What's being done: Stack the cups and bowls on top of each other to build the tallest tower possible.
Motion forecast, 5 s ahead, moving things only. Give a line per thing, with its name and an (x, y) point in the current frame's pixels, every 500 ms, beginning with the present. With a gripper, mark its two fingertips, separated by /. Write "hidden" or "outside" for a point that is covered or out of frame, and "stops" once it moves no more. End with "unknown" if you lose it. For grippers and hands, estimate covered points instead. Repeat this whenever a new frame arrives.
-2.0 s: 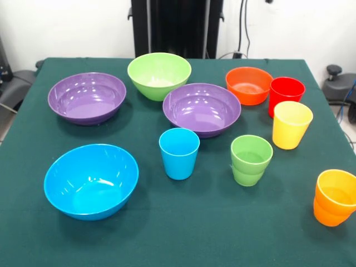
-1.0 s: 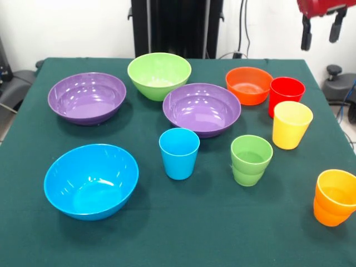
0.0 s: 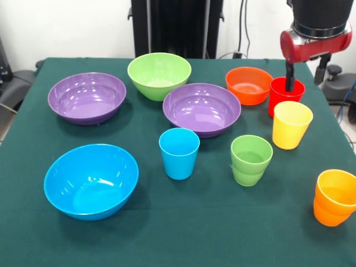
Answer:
gripper: (318, 85)/(297, 90) (305, 94)/(283, 99) (281, 114)/(257, 116) (263, 121)/(240, 122) (247, 123)/(223, 122) (223, 134)/(198, 133) (217, 160)/(192, 158) (205, 167)/(182, 165) (197, 165)/(175, 163) (194, 159)/(169, 156) (187, 152)/(162, 148)

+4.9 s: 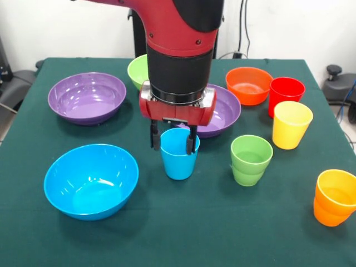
gripper: (187, 154)/(162, 150) (181, 140)/(158, 136) (183, 127)/(161, 124) (183, 127)/(162, 124) (181, 134)/(159, 130) (178, 141)/(157, 137) (174, 145)/(153, 141) (169, 158)/(150, 154) (165, 162)/(161, 161) (166, 168)/(166, 168) (167, 169)/(167, 169)

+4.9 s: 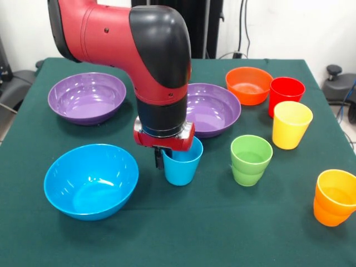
blue cup: (181, 159) (182, 149) (182, 137) (177, 124) (172, 111) (170, 97) (176, 84) (182, 79) (189, 82) (196, 87) (202, 92)
gripper: (166, 170)/(166, 170) (167, 163)/(167, 163) (165, 146)/(165, 146) (161, 134)/(161, 134) (157, 121)/(157, 121) (157, 105)/(157, 105) (165, 89)/(165, 89) (171, 85)/(171, 85) (177, 88)/(177, 88) (186, 93)/(186, 93) (190, 98)/(190, 98)

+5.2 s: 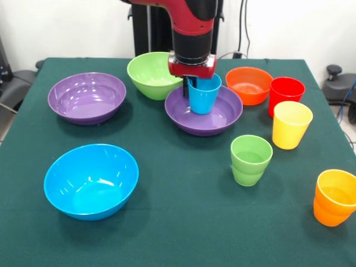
blue cup: (204, 93) (215, 94) (223, 99) (230, 105) (231, 109) (229, 112) (224, 117) (219, 120) (218, 126) (215, 136) (214, 145)
shallow purple bowl: (204, 110) (214, 112) (224, 115) (232, 121) (233, 124) (232, 125) (231, 127) (229, 130) (227, 134) (223, 141) (222, 149)
green cup: (251, 160) (251, 160) (251, 160) (251, 160) (251, 160) (251, 162) (252, 164) (252, 166) (255, 172) (258, 180) (263, 188)
gripper: (192, 98)/(192, 98) (202, 100)/(202, 100) (211, 108)/(211, 108) (217, 116)/(217, 116) (217, 119)/(217, 119) (215, 123)/(215, 123) (211, 129)/(211, 129) (206, 132)/(206, 132) (205, 138)/(205, 138) (201, 149)/(201, 149) (199, 158)/(199, 158)

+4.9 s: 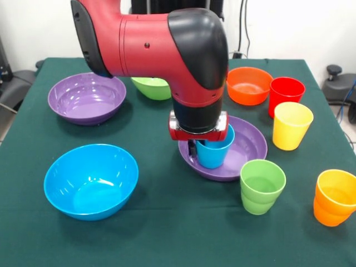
blue cup: (214, 144) (215, 158) (215, 178) (215, 185) (217, 168) (218, 154) (215, 160) (205, 178) (199, 194) (195, 200) (186, 172)
shallow purple bowl: (222, 148) (222, 161) (222, 179) (220, 189) (217, 186) (216, 180) (216, 179) (210, 197) (205, 214) (201, 219) (196, 210)
green cup: (262, 186) (271, 199) (283, 212) (288, 218) stops
gripper: (199, 157)/(199, 157) (199, 169)/(199, 169) (200, 193)/(200, 193) (198, 205)/(198, 205) (200, 174)/(200, 174) (203, 160)/(203, 160) (202, 165)/(202, 165) (190, 191)/(190, 191) (183, 209)/(183, 209) (179, 213)/(179, 213) (172, 182)/(172, 182)

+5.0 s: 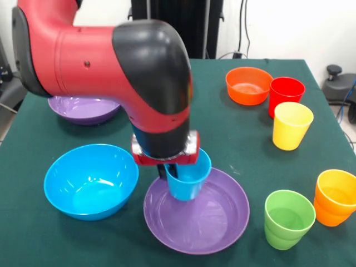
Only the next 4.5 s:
blue cup: (186, 172) (162, 150) (164, 139) (176, 126) (187, 122) (200, 124) (211, 130) (206, 146) (207, 159) (210, 164)
shallow purple bowl: (196, 210) (185, 190) stops
gripper: (172, 181)/(172, 181) (149, 159)/(149, 159) (149, 147)/(149, 147) (161, 135)/(161, 135) (171, 131)/(171, 131) (185, 132)/(185, 132) (194, 139)/(194, 139) (188, 155)/(188, 155) (189, 169)/(189, 169) (193, 172)/(193, 172)

